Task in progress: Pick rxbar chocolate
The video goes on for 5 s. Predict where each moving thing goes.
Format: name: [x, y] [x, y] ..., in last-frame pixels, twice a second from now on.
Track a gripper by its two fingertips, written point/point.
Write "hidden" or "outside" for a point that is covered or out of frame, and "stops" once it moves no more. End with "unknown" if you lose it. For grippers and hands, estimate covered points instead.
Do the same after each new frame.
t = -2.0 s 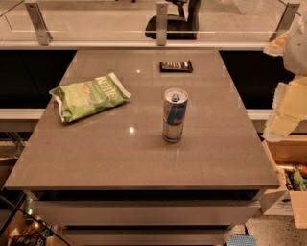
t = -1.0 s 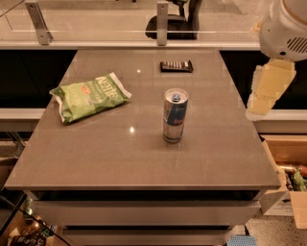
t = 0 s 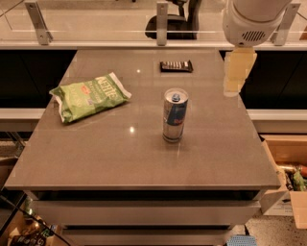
robot gripper: [231, 94]/[226, 15] [227, 77]/[215, 6] [222, 57]/[212, 0] [218, 49]/[210, 0] [213, 50]/[204, 0] [207, 56]/[196, 2] [202, 68]/[188, 9] [196, 76]/[181, 18] [193, 77]/[177, 21] [192, 75]/[176, 21] [190, 74]/[175, 23]

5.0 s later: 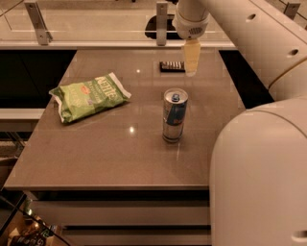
black rxbar chocolate bar: [176, 67] [176, 67] [176, 67] [176, 67] [176, 67] [176, 67] [176, 67] [176, 67] [176, 67] [176, 67] [169, 62]
robot gripper: [190, 74]/[175, 23] [188, 74]/[173, 26] [187, 77]/[173, 30] [186, 78]/[171, 33] [184, 78]/[171, 34] [183, 78]/[170, 35] [182, 77]/[168, 34] [182, 77]/[167, 36] [181, 78]/[167, 39] [181, 78]/[167, 45] [176, 70]/[169, 54]

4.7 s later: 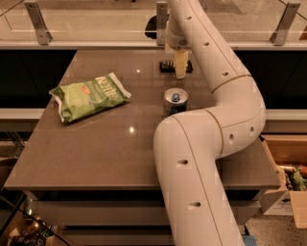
black rxbar chocolate bar: [176, 67] [165, 60] [161, 57] [161, 56] stops
robot gripper: [180, 77]/[168, 49] [174, 67]/[169, 56] [171, 63]/[170, 59] [172, 65]/[168, 56] [174, 69]/[166, 48] [176, 74]/[163, 39] [177, 76]/[162, 36] stops

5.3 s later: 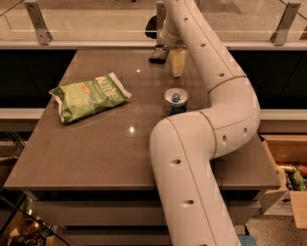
robot gripper: [177, 76]/[163, 35] [179, 75]/[163, 33] [179, 74]/[165, 31] [182, 68]/[167, 24] [186, 62]/[171, 16] [191, 56]/[177, 8] [199, 49]/[186, 1] [200, 47]/[188, 1] [204, 39]/[193, 0] [204, 36]/[193, 0] [203, 37]/[192, 0]

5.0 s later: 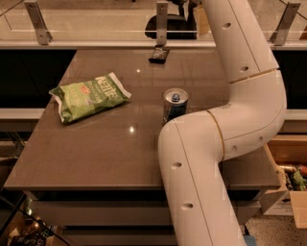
robot gripper: [203, 37]/[192, 0] [203, 38]/[191, 0] [202, 43]/[189, 0] [203, 48]/[189, 2] [204, 53]/[188, 4] [204, 58]/[187, 5] [200, 62]/[186, 7] [198, 61]/[186, 5] [201, 63]/[189, 5] [207, 65]/[197, 4] [217, 66]/[210, 3]

